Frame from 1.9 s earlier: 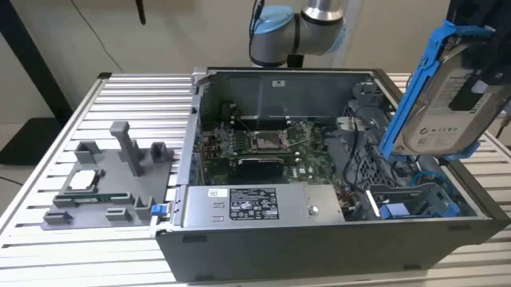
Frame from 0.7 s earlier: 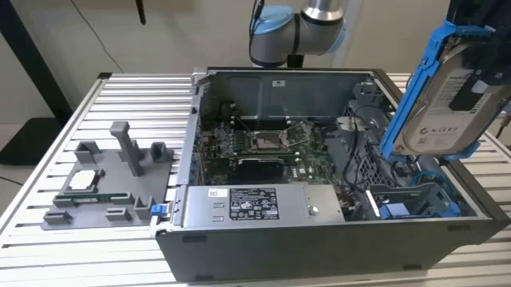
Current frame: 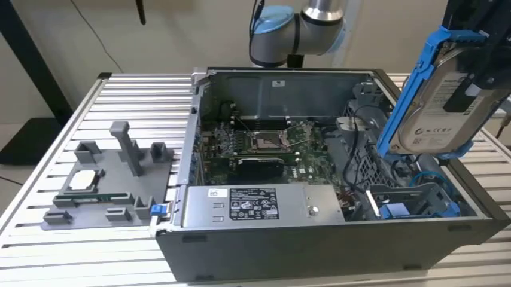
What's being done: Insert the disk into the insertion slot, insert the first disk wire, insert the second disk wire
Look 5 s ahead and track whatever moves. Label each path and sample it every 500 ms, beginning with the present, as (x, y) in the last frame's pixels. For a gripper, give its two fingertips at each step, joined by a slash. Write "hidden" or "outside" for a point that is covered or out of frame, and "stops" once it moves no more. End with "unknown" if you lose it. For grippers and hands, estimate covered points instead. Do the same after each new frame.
hard disk in blue caddy: (450, 98) (451, 105) (452, 111) (453, 116) (454, 120) (453, 122) (452, 125) (450, 129) (448, 133) (446, 136) (445, 139)
gripper: (447, 100)/(447, 100) (447, 106)/(447, 106) (452, 114)/(452, 114) (451, 119)/(451, 119) (452, 122)/(452, 122) (451, 125)/(451, 125) (450, 128)/(450, 128) (448, 131)/(448, 131) (446, 135)/(446, 135) (444, 139)/(444, 139) (442, 142)/(442, 142)

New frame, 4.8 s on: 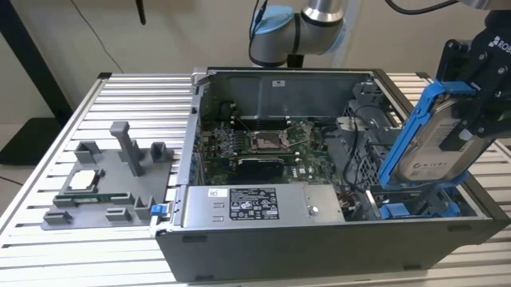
hard disk in blue caddy: (446, 138) (444, 141) (442, 145) (440, 150) (438, 153) (437, 155) stops
gripper: (443, 141)/(443, 141) (441, 144)/(441, 144) (439, 149)/(439, 149) (437, 152)/(437, 152) (437, 156)/(437, 156) (436, 158)/(436, 158) stops

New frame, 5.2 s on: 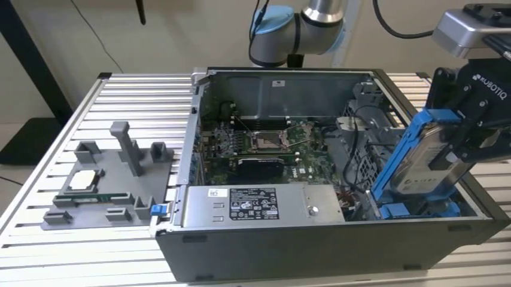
hard disk in blue caddy: (434, 158) (433, 159) (432, 161) (429, 166) (427, 170) (424, 174) (422, 177) (421, 179) (412, 192) (402, 207) (395, 217)
gripper: (432, 159)/(432, 159) (431, 161)/(431, 161) (429, 162)/(429, 162) (426, 166)/(426, 166) (423, 170)/(423, 170) (420, 173)/(420, 173) (418, 177)/(418, 177) (417, 179)/(417, 179) (408, 149)/(440, 201) (415, 139)/(449, 191) (419, 131)/(455, 183)

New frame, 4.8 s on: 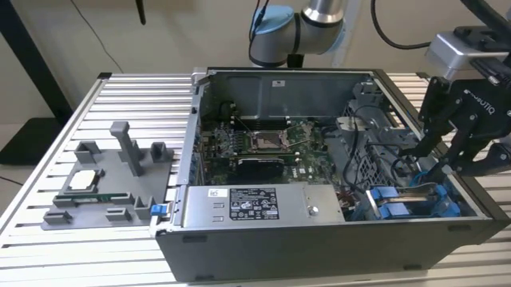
gripper: (417, 135)/(452, 187) (418, 126)/(454, 176) (411, 118)/(444, 165) (409, 118)/(442, 165) (407, 120)/(440, 167) (405, 121)/(438, 169) (404, 123)/(436, 170) (402, 123)/(434, 170) (400, 122)/(431, 167) stops

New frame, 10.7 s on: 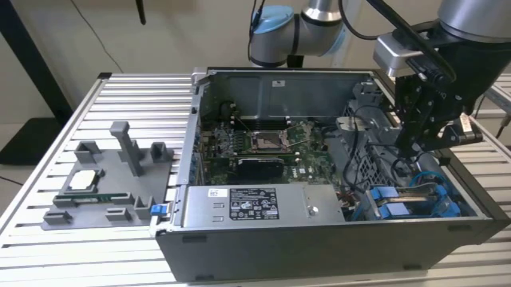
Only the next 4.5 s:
black disk wire with connector: (394, 147) (394, 147) (394, 147) (394, 147) (394, 147) (394, 148) (395, 150) (395, 153) (396, 155) (396, 158)
gripper: (394, 123)/(426, 169) (393, 125)/(426, 170) (405, 152)/(405, 152) (405, 152)/(405, 152) (405, 152)/(405, 152) (405, 153)/(405, 153) (407, 156)/(407, 156) (409, 160)/(409, 160) (412, 165)/(412, 165) (414, 169)/(414, 169)

